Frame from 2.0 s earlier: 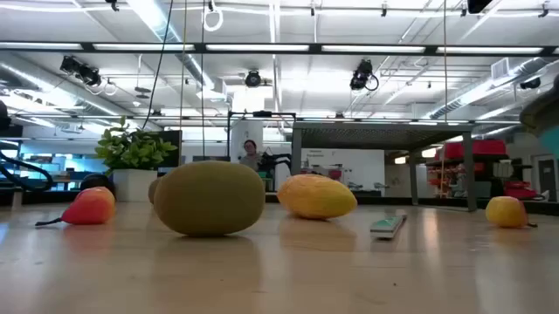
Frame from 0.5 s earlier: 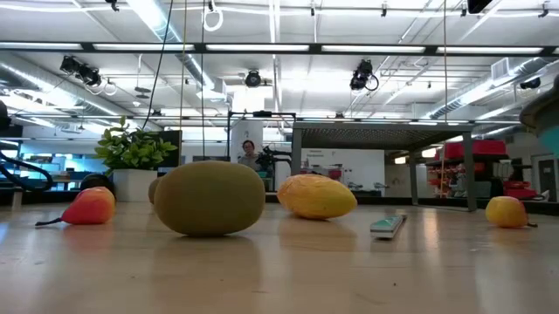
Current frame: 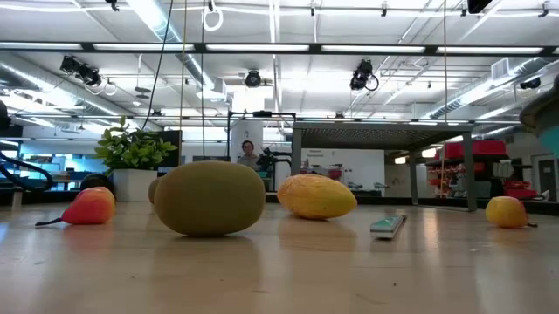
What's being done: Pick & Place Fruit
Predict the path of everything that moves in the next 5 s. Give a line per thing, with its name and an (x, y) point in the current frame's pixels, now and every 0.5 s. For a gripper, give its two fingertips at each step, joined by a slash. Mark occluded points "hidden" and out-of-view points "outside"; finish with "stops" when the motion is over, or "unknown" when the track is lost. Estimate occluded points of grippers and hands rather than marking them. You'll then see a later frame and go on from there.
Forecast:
robot's right gripper: outside outside outside outside outside outside outside outside (416, 10)/(415, 11) (483, 48)/(469, 62) outside/(531, 109)

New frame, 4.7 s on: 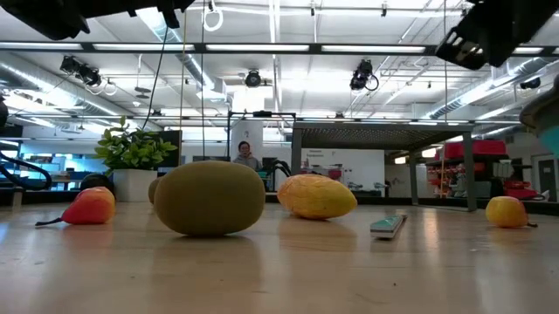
teal colander with gray rim: (548, 120) (548, 120) (548, 120) (548, 120) (550, 112) (493, 68) (416, 46) (366, 69) (337, 99) (342, 98) (347, 98)
robot's right gripper: (532, 43)/(503, 68) outside/(529, 118) outside/(548, 166) outside outside (495, 56)/(489, 61) (398, 32)/(397, 34) (373, 61)/(374, 63) (364, 92)/(365, 93) (367, 94)/(368, 95) (371, 100)/(372, 102)

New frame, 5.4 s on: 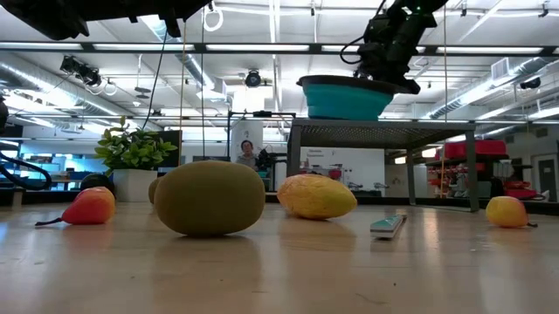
teal colander with gray rim: (350, 98) (349, 96) (348, 95) (350, 97) (353, 97) (355, 97) (355, 97) (354, 97) (351, 96) (339, 93) (336, 92)
robot's right gripper: (372, 103)/(374, 105) (370, 91)/(372, 93) (369, 93)/(374, 99) (368, 92)/(376, 100) (377, 99)/(386, 100) (339, 54)/(344, 63) (335, 80)/(340, 85) (343, 92)/(346, 95) (338, 88)/(339, 89) (329, 82)/(329, 83) (334, 85)/(334, 85)

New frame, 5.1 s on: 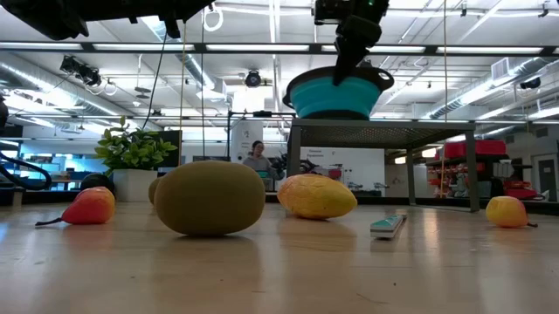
robot's right gripper: (336, 86)/(335, 86) (339, 86)/(337, 87) (335, 48)/(335, 51) (364, 72)/(358, 79) (355, 122)/(352, 120) (345, 121)/(344, 120) (350, 131)/(351, 126) (340, 120)/(346, 115) (341, 126)/(348, 122) (330, 112)/(332, 111) (330, 119)/(330, 119)

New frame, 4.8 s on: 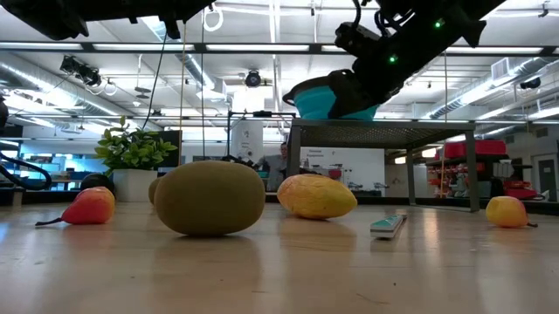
yellow-orange mango: (316, 196) (316, 196) (316, 196) (316, 196) (316, 196) (316, 196) (315, 196) (296, 196) (286, 194) (284, 194) (288, 150)
robot's right gripper: (330, 116)/(330, 116) (329, 126)/(329, 126) (331, 127)/(331, 127) (329, 129)/(329, 129) (315, 112)/(315, 112) (313, 140)/(315, 146) (308, 158)/(317, 168) (303, 175)/(313, 183) (303, 186)/(304, 183) (286, 189)/(288, 189) (286, 200)/(288, 196)

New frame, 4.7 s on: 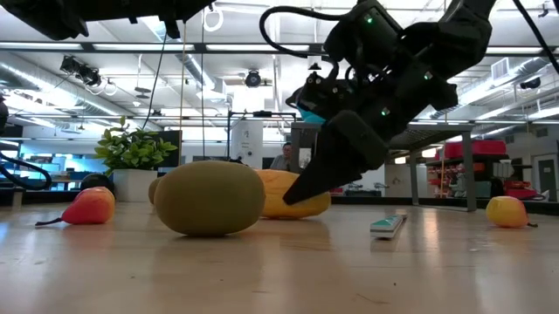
yellow-orange mango: (284, 194) (290, 129) (297, 64) hidden hidden hidden hidden hidden hidden hidden hidden
robot's left gripper: outside outside outside outside outside outside (222, 9)/(224, 5) (224, 44)/(225, 40) (185, 65)/(186, 58) (121, 126)/(114, 123) (101, 171)/(90, 173)
robot's right gripper: (287, 201)/(289, 198) (286, 200)/(288, 196) (289, 82)/(296, 88) (335, 43)/(348, 42) (337, 58)/(354, 55) (335, 38)/(354, 38) (339, 36)/(338, 53) (357, 107)/(351, 114) (372, 128)/(365, 134) (367, 118)/(361, 125) (370, 123)/(363, 130)

